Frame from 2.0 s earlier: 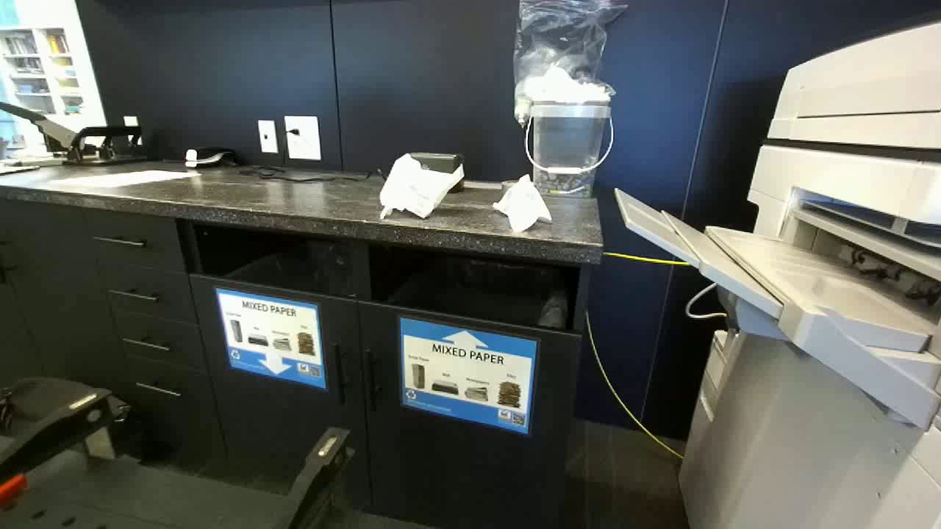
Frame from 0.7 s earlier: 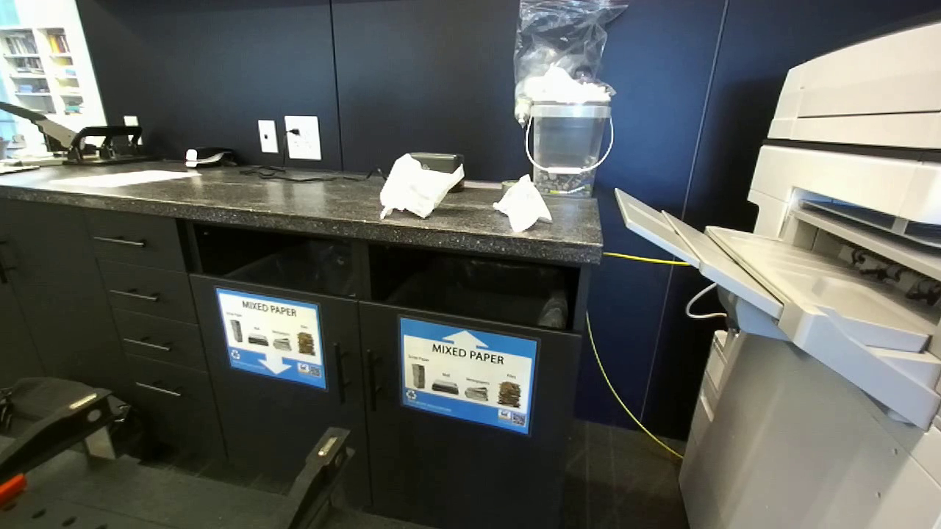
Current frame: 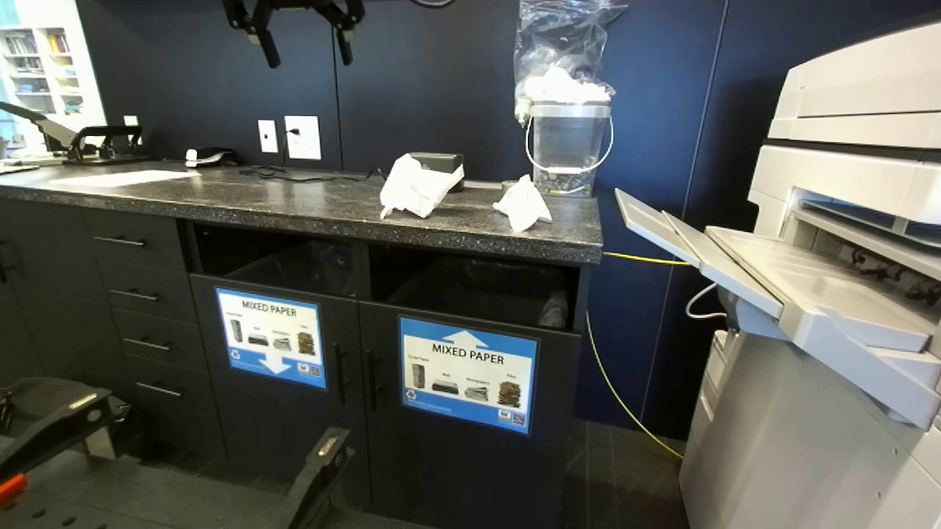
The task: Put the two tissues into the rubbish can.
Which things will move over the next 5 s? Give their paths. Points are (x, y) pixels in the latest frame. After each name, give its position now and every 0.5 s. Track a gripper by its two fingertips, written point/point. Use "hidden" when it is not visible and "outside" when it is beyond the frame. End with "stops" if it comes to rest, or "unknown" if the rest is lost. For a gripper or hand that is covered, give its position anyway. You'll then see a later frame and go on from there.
gripper: (349, 62)/(282, 66) (420, 105)/(363, 115) (485, 104)/(434, 121) (505, 154)/(457, 167) (525, 152)/(481, 166) (541, 171)/(498, 186) (550, 181)/(508, 196) (556, 190)/(514, 204) (547, 204)/(526, 210) (537, 210)/(531, 211) (541, 217)/(535, 219)

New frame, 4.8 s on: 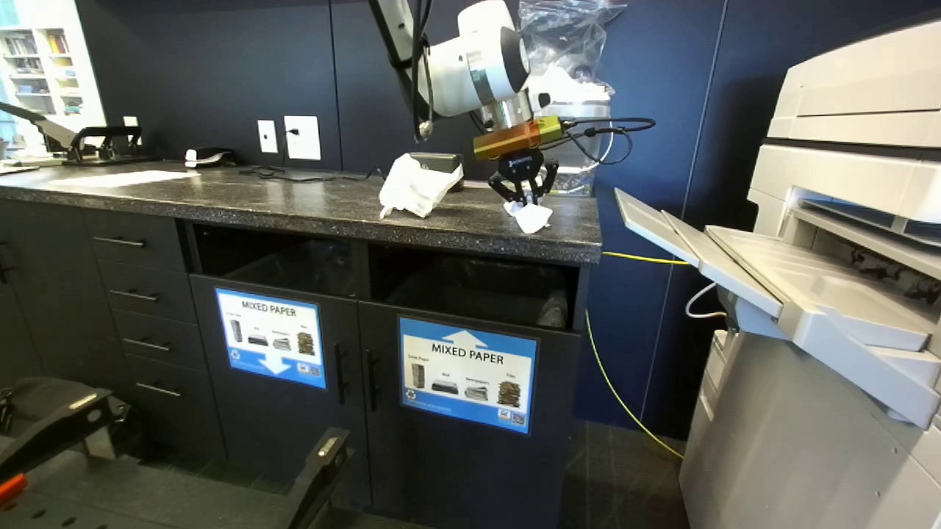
small crumpled white tissue: (528, 210) (517, 205) (506, 201) (486, 200) (426, 229) (389, 257) (382, 272) (375, 281) (373, 287) (374, 291) (375, 296)
gripper: (539, 215)/(533, 217) (540, 217)/(533, 219) (526, 213)/(519, 213) (499, 212)/(490, 211) (439, 237)/(430, 236) (397, 266)/(387, 265) (396, 269)/(388, 269) (388, 275)/(382, 275) (375, 283)/(368, 282) (373, 300)/(366, 299) (374, 310)/(367, 308)

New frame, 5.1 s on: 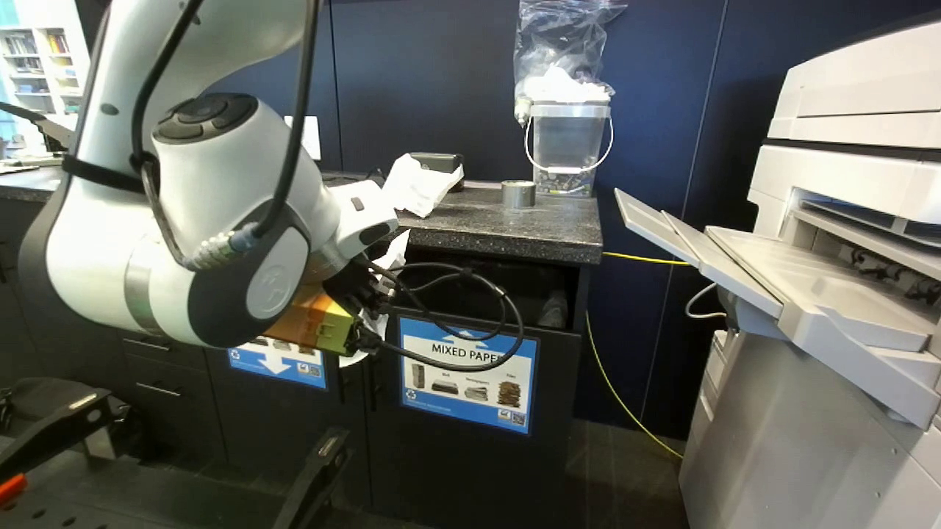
small crumpled white tissue: (375, 297) (386, 295) (399, 298) (412, 301) (414, 297) (420, 289) (427, 283) (434, 279) (438, 280) (441, 284) hidden
gripper: (374, 312)/(367, 311) (383, 313)/(377, 312) (403, 309)/(398, 307) (421, 301)/(416, 299) (422, 298)/(418, 296) (427, 289)/(424, 288) (432, 289)/(430, 287) (440, 268)/(437, 266) (442, 272)/(439, 270) (446, 293)/(425, 284) (451, 305)/(419, 295)

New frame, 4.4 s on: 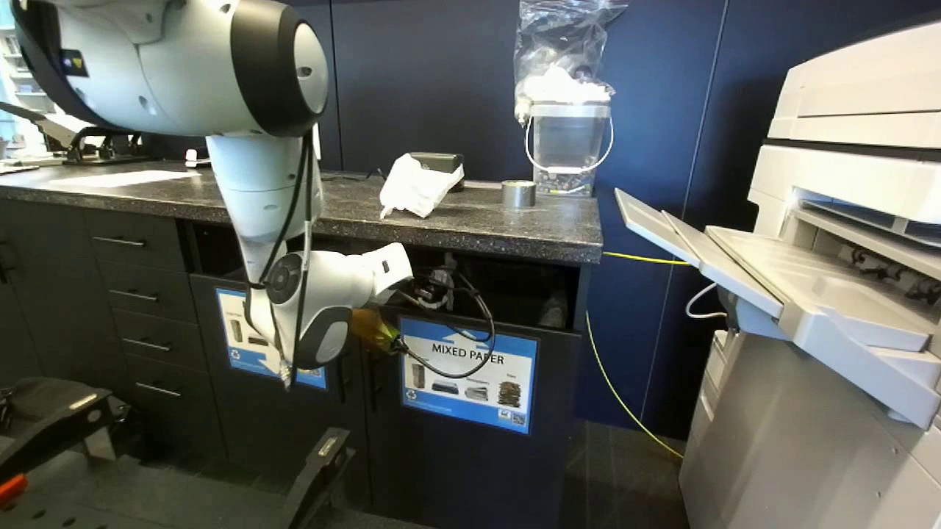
gripper: (444, 288)/(427, 281) (450, 305)/(419, 294) (453, 298)/(420, 291) (456, 280)/(421, 277) (459, 280)/(421, 280) (445, 276)/(401, 280) (417, 217)/(370, 227) (391, 169)/(344, 179) (393, 171)/(349, 176) (414, 173)/(374, 177) (427, 193)/(388, 198)

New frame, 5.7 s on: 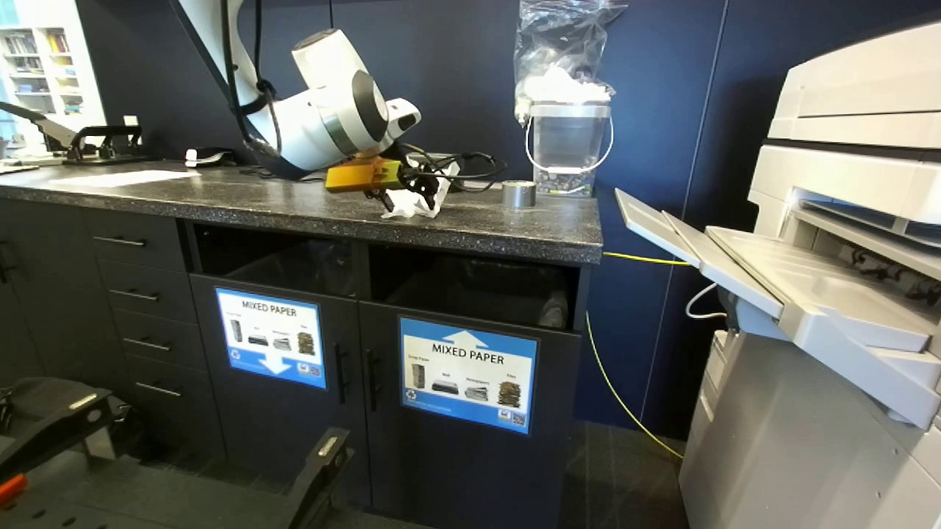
large crumpled white tissue: (419, 193) (418, 191) (418, 192) (418, 193) (418, 201) (418, 223) (428, 256) (429, 284) (404, 291) (399, 282) (399, 281)
gripper: (431, 206)/(394, 209) (428, 208)/(405, 209) (423, 210)/(419, 210) (426, 211)/(423, 212) (427, 219)/(423, 220) (427, 249)/(422, 250) (429, 286)/(424, 286) (424, 316)/(419, 316) (389, 319)/(384, 318) (370, 307)/(366, 305) (376, 300)/(372, 298)

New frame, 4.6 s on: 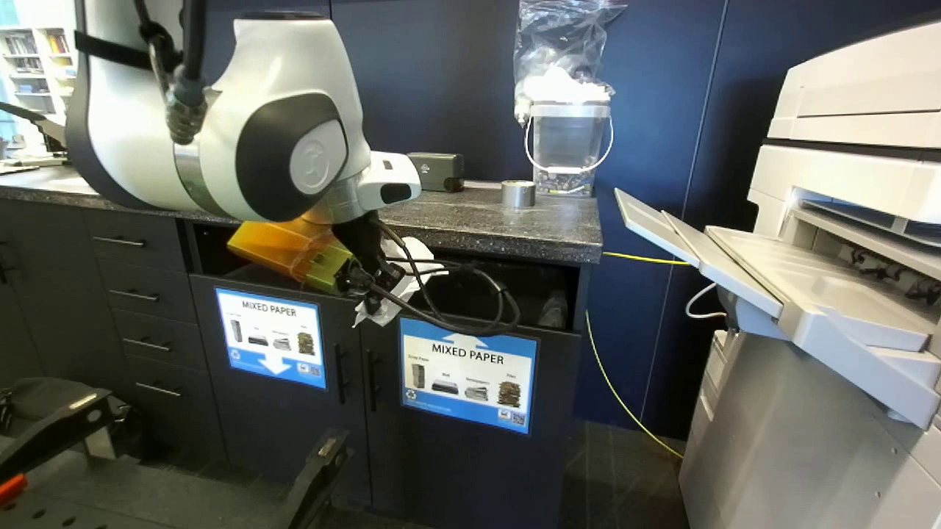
large crumpled white tissue: (398, 281) (399, 281) (401, 282) (409, 286) (424, 282) (432, 285) (437, 284) (439, 286) (441, 287) hidden hidden
gripper: (371, 308)/(367, 306) (375, 299)/(371, 297) (374, 305)/(371, 303) (386, 305)/(385, 305) (409, 295)/(408, 295) (419, 301)/(419, 301) (426, 293)/(425, 292) (430, 297)/(429, 297) (439, 299)/(430, 295) (451, 303)/(423, 294) (456, 304)/(422, 296)

